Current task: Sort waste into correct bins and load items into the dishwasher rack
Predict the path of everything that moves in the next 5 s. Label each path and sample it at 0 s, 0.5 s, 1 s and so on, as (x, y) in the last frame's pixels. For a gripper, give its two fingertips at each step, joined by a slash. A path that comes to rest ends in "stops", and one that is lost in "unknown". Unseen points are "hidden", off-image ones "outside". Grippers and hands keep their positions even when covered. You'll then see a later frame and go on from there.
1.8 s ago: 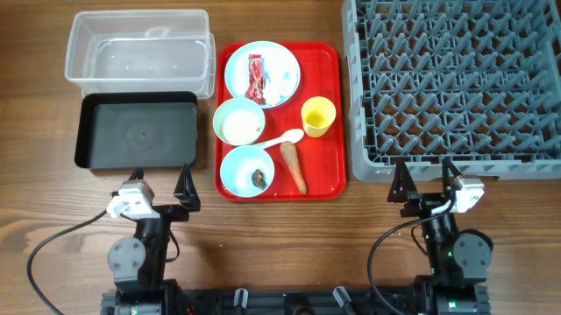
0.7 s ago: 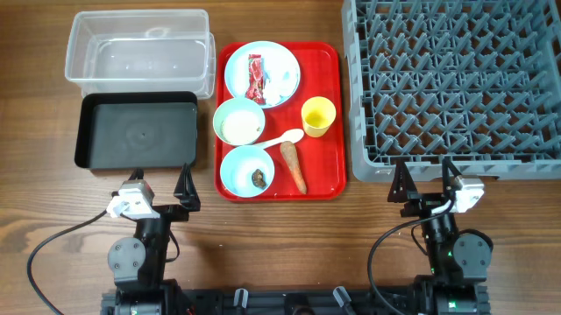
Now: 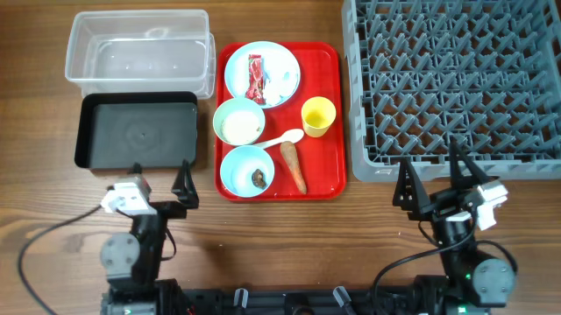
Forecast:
red wrapper: (255, 79) (255, 79) hidden hidden hidden (124, 31) (134, 64) (133, 60) stops
crumpled white napkin: (277, 86) (277, 86) (280, 85) (284, 84) (286, 84) hidden (158, 65) stops
green bowl: (238, 122) (238, 122) (238, 122) (238, 122) (238, 122) (238, 122) (238, 122) (238, 122) (238, 122) (238, 122) (189, 120)
robot's left gripper: (140, 164)/(184, 161) (184, 46)/(233, 51) (244, 57)/(282, 60) (260, 86)/(284, 90) (226, 36)/(226, 36) (122, 43)/(145, 32) (140, 38)/(143, 37) (211, 72)/(235, 71) (257, 118)/(275, 121) (263, 124)/(263, 124) (240, 103)/(240, 103)
robot's right gripper: (404, 157)/(451, 142) (393, 96)/(440, 88) (383, 105)/(425, 105) (380, 109)/(419, 111) (380, 111)/(419, 114) (377, 113)/(415, 118) (377, 113)/(414, 118) (377, 113)/(414, 118) (377, 112)/(414, 119) (377, 112)/(414, 119) (377, 107)/(415, 113)

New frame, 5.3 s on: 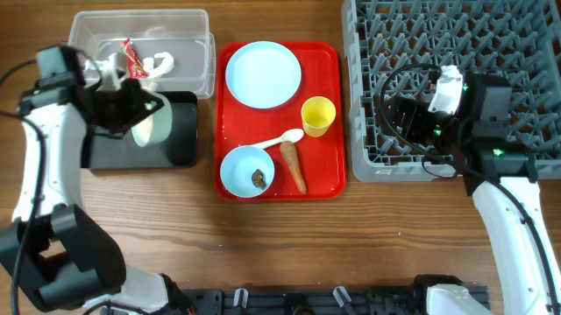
green bowl: (152, 119) (148, 108) (169, 100) (209, 97) (243, 114) (241, 117) stops
light blue bowl: (247, 171) (247, 171) (247, 171) (247, 171) (247, 171) (247, 171) (247, 171) (231, 164) (169, 125) (162, 116) (195, 138)
brown food scrap: (259, 179) (259, 179) (259, 179) (259, 179) (259, 179) (259, 179) (259, 179) hidden (162, 136) (154, 142) (153, 143)
robot's left gripper: (164, 104)/(164, 104) (149, 92)/(149, 92) (133, 85)/(133, 85) (150, 78)/(150, 78) (269, 110)/(269, 110) (248, 119)/(264, 121) (267, 165)/(286, 169) (269, 176)/(269, 176) (185, 112)/(185, 112) (159, 102)/(159, 102) (221, 109)/(221, 109)

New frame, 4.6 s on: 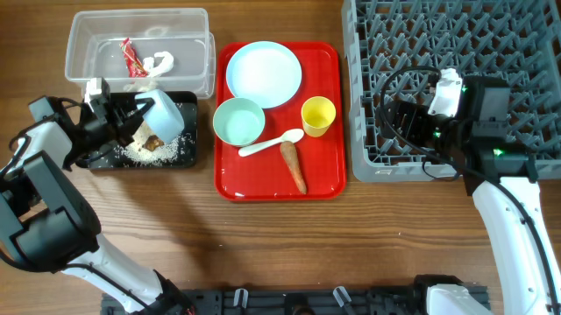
light blue bowl: (160, 115) (207, 147) (242, 171) stops
yellow cup: (318, 116) (318, 116) (318, 116) (318, 116) (306, 96) (292, 74) (301, 75) (306, 71) (375, 100) (378, 119) (381, 139)
robot's left gripper: (154, 102)/(154, 102) (256, 138)/(256, 138) (260, 181)/(274, 185) (285, 96)/(307, 100) (299, 118)/(301, 119) (290, 78)/(290, 78) (304, 83)/(304, 83) (304, 84)/(305, 81) (284, 87)/(297, 84) (247, 88)/(269, 86) (243, 88)/(266, 87)
robot's right gripper: (378, 111)/(416, 118) (378, 110)/(416, 117) (378, 110)/(416, 117) (378, 110)/(416, 117) (378, 111)/(416, 118) (354, 84)/(381, 74) (302, 98)/(310, 72) (311, 83)/(317, 66) (385, 96)/(406, 104) (380, 133)/(410, 137) (368, 128)/(408, 134)

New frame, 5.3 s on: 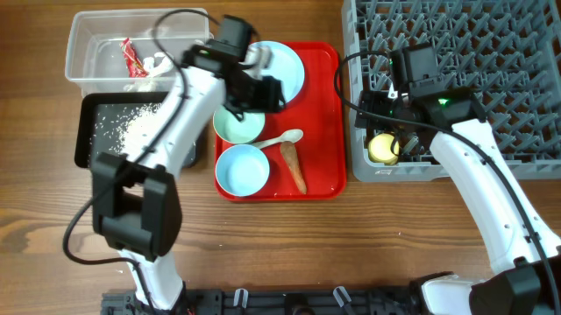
light blue bowl: (242, 171) (242, 171) (242, 171) (242, 171) (242, 171) (242, 171) (243, 170) (244, 170) (312, 107) (397, 28) (412, 9)
carrot: (294, 166) (294, 166) (291, 163) (195, 130) (141, 123) stops
robot's left gripper: (256, 103)/(281, 102) (290, 152)/(312, 155) (291, 163)/(294, 164) (184, 84)/(189, 82) (141, 132)/(143, 127) (131, 122)/(148, 105) (138, 117)/(161, 99) (139, 118)/(161, 99) (133, 122)/(167, 95) stops
robot's right gripper: (362, 111)/(404, 116) (360, 110)/(403, 115) (359, 109)/(403, 114) (358, 108)/(403, 114) (358, 106)/(402, 111) (332, 100)/(373, 103) (258, 168)/(278, 167) (269, 169)/(269, 169) (353, 100)/(354, 100) outside (424, 4)/(425, 4)

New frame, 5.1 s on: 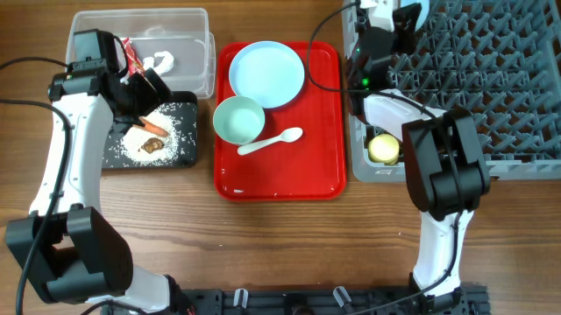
green bowl: (238, 120) (238, 120) (238, 120) (238, 120) (238, 120) (238, 120) (240, 122) (267, 106) (370, 73) (421, 64) (418, 65)
light blue bowl: (412, 9) hidden hidden (401, 6) (386, 18) (374, 31) stops
robot's right gripper: (419, 5)/(420, 5) outside outside outside outside (273, 80)/(303, 51) (256, 124)/(274, 125) (270, 124)/(270, 124) (441, 54)/(442, 54) (411, 57)/(412, 57) (404, 57)/(404, 57)

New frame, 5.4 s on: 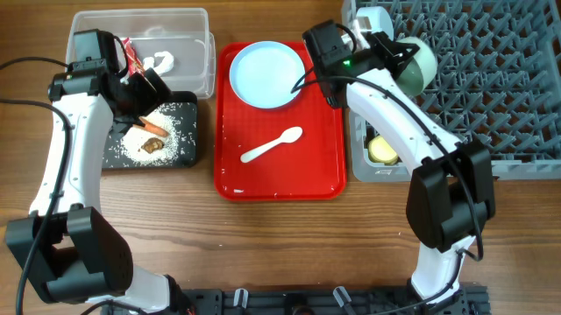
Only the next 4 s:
light blue plate: (266, 74) (266, 74) (266, 74) (266, 74) (266, 74) (264, 80) (258, 90) (282, 40) hidden
green bowl: (415, 66) (408, 81) (388, 94) (382, 100) (382, 100) (382, 100) (382, 100) hidden (382, 100)
robot's right gripper: (416, 48)/(416, 48) (413, 71)/(413, 70) (363, 96)/(383, 66) (251, 63)/(283, 45) (286, 92)/(305, 100) (286, 105)/(292, 108) (289, 114)/(290, 114) (366, 23)/(366, 23) outside

